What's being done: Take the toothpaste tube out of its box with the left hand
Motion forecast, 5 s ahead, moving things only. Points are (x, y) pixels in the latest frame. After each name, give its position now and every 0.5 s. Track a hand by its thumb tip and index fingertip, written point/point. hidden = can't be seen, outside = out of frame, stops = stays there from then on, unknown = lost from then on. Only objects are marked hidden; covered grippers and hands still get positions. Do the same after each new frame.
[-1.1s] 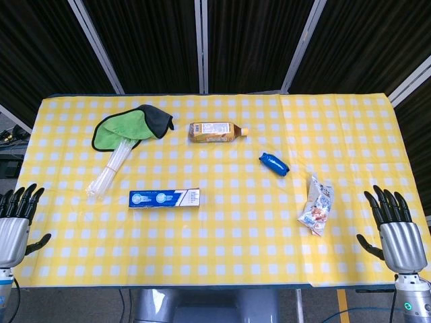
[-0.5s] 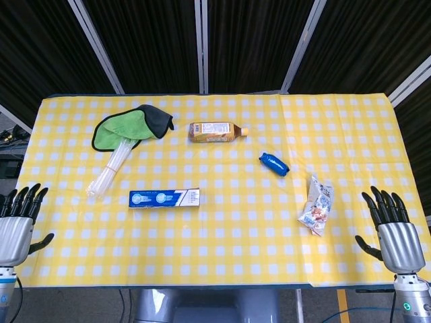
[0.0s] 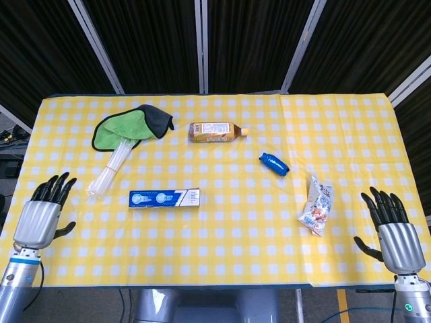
blue and white toothpaste box: (164, 199) (164, 199) (164, 199) (165, 198) (160, 190) (146, 174) (133, 156) (131, 147) (130, 143) (128, 139) (133, 149)
toothpaste tube: hidden hidden hidden hidden hidden hidden hidden hidden (155, 156) (170, 157) (170, 153)
left hand: (75, 223)/(75, 178) (111, 216)/(119, 178) (140, 215)/(151, 183) (148, 212)/(157, 184) (144, 201)/(152, 177) (130, 185)/(140, 160) (121, 167)/(133, 144) (125, 162)/(140, 142) (129, 159)/(146, 142) (129, 156)/(145, 139) (128, 164)/(144, 144)
right hand: (354, 237)/(362, 193) (357, 236)/(367, 191) (362, 234)/(375, 188) stops

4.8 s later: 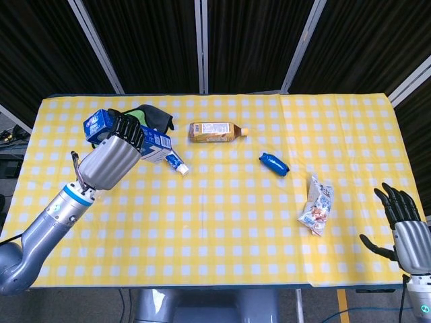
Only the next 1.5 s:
blue and white toothpaste box: (127, 136) (141, 168) (164, 203) (164, 206)
left hand: (127, 153)/(143, 137) (131, 180)/(145, 155) (140, 211)/(157, 182) (127, 222)/(140, 176)

